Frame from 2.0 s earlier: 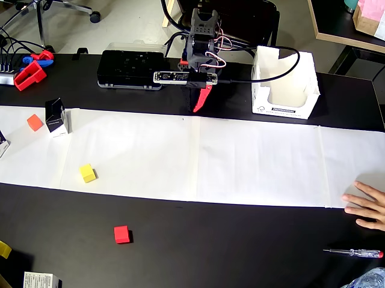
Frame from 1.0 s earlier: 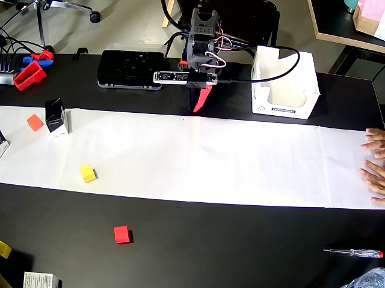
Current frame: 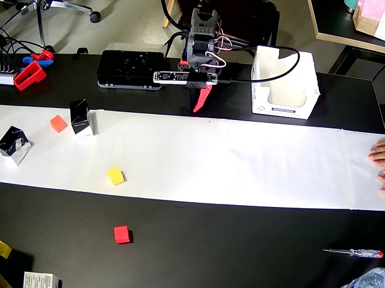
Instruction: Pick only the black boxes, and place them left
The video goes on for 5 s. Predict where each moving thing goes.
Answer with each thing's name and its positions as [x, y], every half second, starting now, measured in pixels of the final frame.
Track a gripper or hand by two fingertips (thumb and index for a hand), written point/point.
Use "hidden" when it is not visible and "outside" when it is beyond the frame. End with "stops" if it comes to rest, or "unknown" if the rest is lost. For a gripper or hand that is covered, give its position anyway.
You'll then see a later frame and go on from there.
black and white box: [81, 119] [97, 120] [112, 121] [131, 121] [150, 122] [165, 124] [182, 127] [241, 105] [284, 67] [289, 71] [292, 78]
black and white box: [15, 146] [28, 147] [41, 148] [60, 149] [78, 151] [91, 152] [106, 153] [124, 155] [144, 156] [163, 158] [183, 159]
black and white box: hidden hidden hidden [8, 119] [20, 120] [32, 120] [44, 121] [59, 123] [77, 123] [94, 124] [112, 125]
orange cube: [58, 124] [73, 125] [87, 126] [105, 126] [122, 127] [137, 129] [151, 130] [169, 131] [188, 132] [206, 134] [224, 135]
yellow cube: [115, 176] [133, 177] [149, 179] [170, 179] [190, 181] [206, 182] [221, 183] [240, 185] [261, 186] [279, 187] [297, 188]
green cube: hidden hidden hidden [1, 155] [12, 156] [24, 157] [36, 159] [51, 161] [70, 162] [87, 164] [106, 165]
hand on the left: [384, 167]/[382, 172] outside outside [384, 152]/[378, 170] [378, 158]/[363, 165] [380, 162]/[360, 165] [382, 156]/[365, 160] [383, 160]/[366, 163] [380, 159]/[360, 160] [383, 156]/[368, 160] [377, 152]/[356, 154]
hand on the right: [374, 163]/[368, 157] [382, 161]/[377, 156] [377, 157]/[372, 150] outside [375, 161]/[356, 154] [375, 162]/[351, 152] [374, 162]/[354, 153] [378, 159]/[354, 148] [377, 161]/[358, 154] [374, 162]/[350, 154] [375, 161]/[356, 153]
gripper: [192, 112]/[192, 112] [193, 110]/[197, 111] [192, 96]/[227, 99] [163, 93]/[204, 98] [148, 105]/[189, 108] [148, 126]/[186, 128] [173, 137]/[185, 137] [233, 120]/[246, 121] [287, 66]/[299, 63] [291, 69]/[317, 67] [264, 89]/[300, 88]

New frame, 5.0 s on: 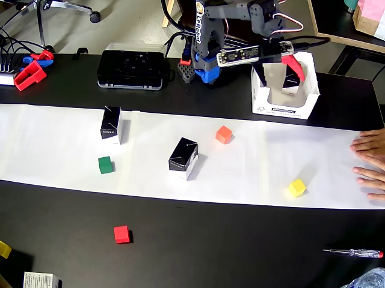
black and white box: [183, 159] [201, 160] [216, 159] [238, 158] [270, 130] [293, 70] [283, 72] [274, 79] stops
black and white box: [112, 125] [128, 126] [142, 125] [153, 126] [165, 128] [181, 129] [198, 131] [213, 132] [229, 134] [242, 135] [257, 132]
orange cube: [224, 135] [239, 136] [253, 136] [260, 136] hidden [293, 140] [304, 141] [318, 142] [330, 144] [341, 145] [352, 146]
yellow cube: [297, 188] [312, 188] [325, 187] [344, 207] [362, 236] stops
green cube: [106, 165] [122, 166] [137, 166] [149, 167] [161, 168] [177, 170] [193, 171] [210, 173] [225, 174] [238, 176] [251, 177]
hand on the left: [377, 152]/[356, 154] [380, 162]/[360, 164] [378, 166]/[356, 166] [379, 181]/[362, 188] [377, 194]/[364, 205] [383, 161]/[372, 166] [380, 161]/[360, 166] [383, 163]/[366, 168] [378, 164]/[359, 165] [382, 160]/[367, 162] [381, 162]/[364, 160]
hand on the right: [375, 161]/[356, 153] [372, 160]/[343, 149] [378, 162]/[349, 151] [373, 160]/[344, 147] [376, 162]/[348, 148] [375, 158]/[353, 143] [379, 162]/[359, 152] [372, 164]/[347, 147] [379, 161]/[359, 147] [380, 160]/[358, 142] [382, 157]/[366, 144]
gripper: [264, 89]/[300, 88] [199, 100]/[244, 117] [193, 139]/[239, 153] [217, 158]/[235, 166] [273, 132]/[286, 133] [294, 68]/[306, 64] [272, 65]/[292, 65] [268, 73]/[307, 66] [216, 98]/[260, 100] [222, 131]/[264, 134] [245, 139]/[261, 142]

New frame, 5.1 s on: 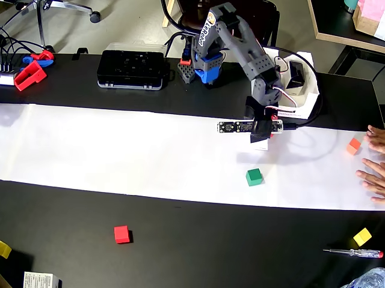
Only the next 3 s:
black and white box: [260, 131] [319, 88] [292, 78] [293, 92] stops
orange cube: [354, 146] [364, 148] [374, 149] [380, 151] hidden hidden hidden
green cube: [254, 177] [268, 178] [282, 179] [288, 180] [296, 181] [305, 182] [310, 182]
hand on the left: [380, 163]/[362, 160] [384, 161]/[371, 164] [384, 158]/[366, 159] [383, 151]/[369, 152] [383, 153]/[368, 156] [384, 155]/[368, 160] [384, 157]/[368, 162]
hand on the right: [382, 156]/[368, 145] [378, 154]/[364, 142] [382, 143]/[367, 131] [371, 155]/[356, 146] outside outside outside
gripper: [254, 135]/[268, 138] [314, 94]/[330, 91] [285, 80]/[301, 80] [318, 70]/[352, 53] [233, 64]/[233, 64] [188, 117]/[188, 117] [190, 114]/[190, 114]

